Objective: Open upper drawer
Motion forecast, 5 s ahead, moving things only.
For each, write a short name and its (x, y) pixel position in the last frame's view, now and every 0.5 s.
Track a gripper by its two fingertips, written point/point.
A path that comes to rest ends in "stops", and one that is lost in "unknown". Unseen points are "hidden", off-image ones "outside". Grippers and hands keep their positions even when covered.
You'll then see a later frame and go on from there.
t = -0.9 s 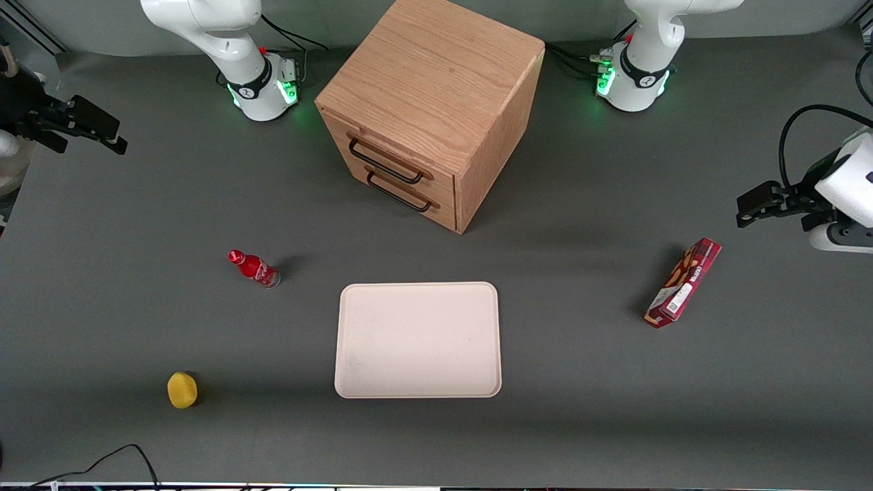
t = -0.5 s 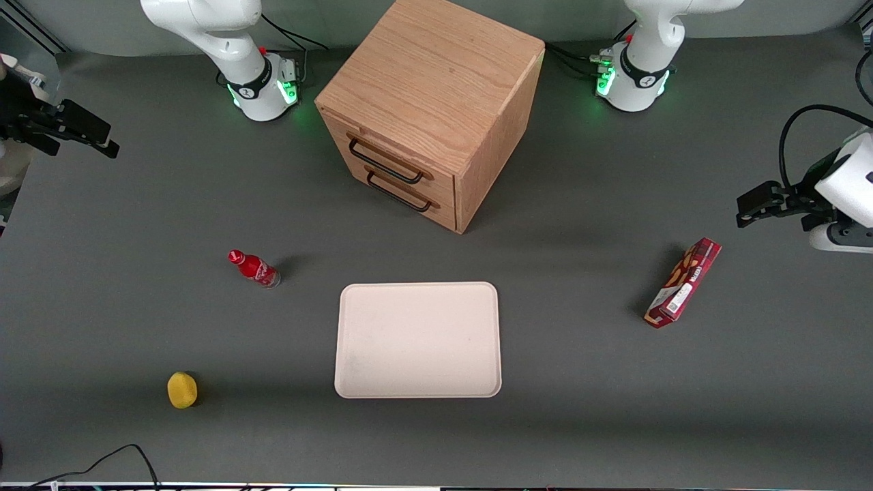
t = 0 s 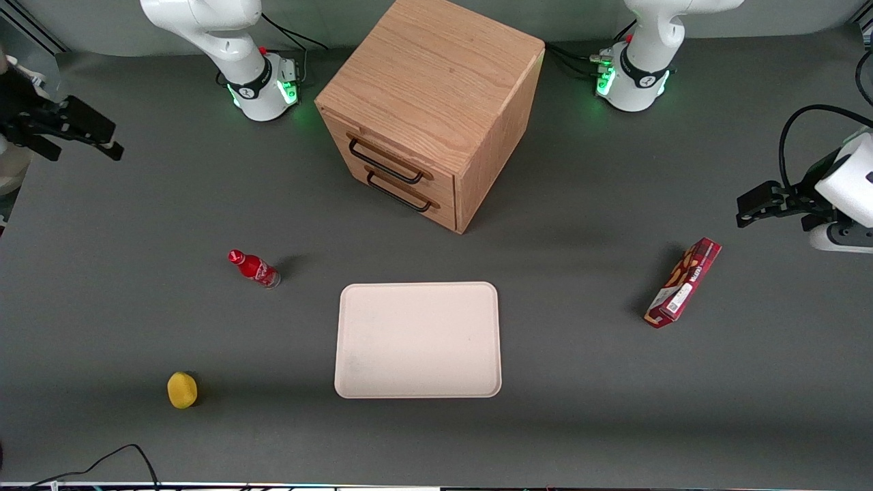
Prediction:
gripper: (64, 157)/(122, 156) (195, 144)/(253, 125) (308, 148)/(352, 112) (333, 184)/(348, 133) (350, 191)/(362, 142) (347, 204)/(366, 161) (363, 201)/(381, 160) (365, 199)/(383, 160) (364, 200)/(383, 162) (362, 202)/(380, 164) (352, 210)/(371, 173)

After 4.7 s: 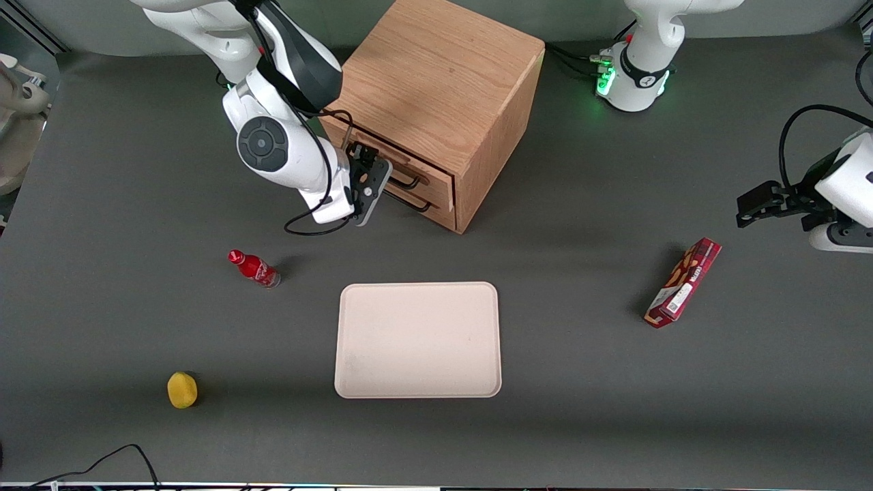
wooden upper drawer with black handle: (419, 113) (413, 122) (407, 132) (399, 143) (393, 152) (386, 162) (382, 169) (377, 175) stops
gripper: (357, 205)/(375, 168) (348, 216)/(367, 179) (343, 231)/(363, 194) (334, 243)/(354, 206) (326, 253)/(346, 216) (316, 263)/(337, 226) (307, 271)/(327, 233) (296, 277)/(316, 238) (293, 276)/(312, 236) (271, 230)/(306, 185) (172, 124)/(236, 106)

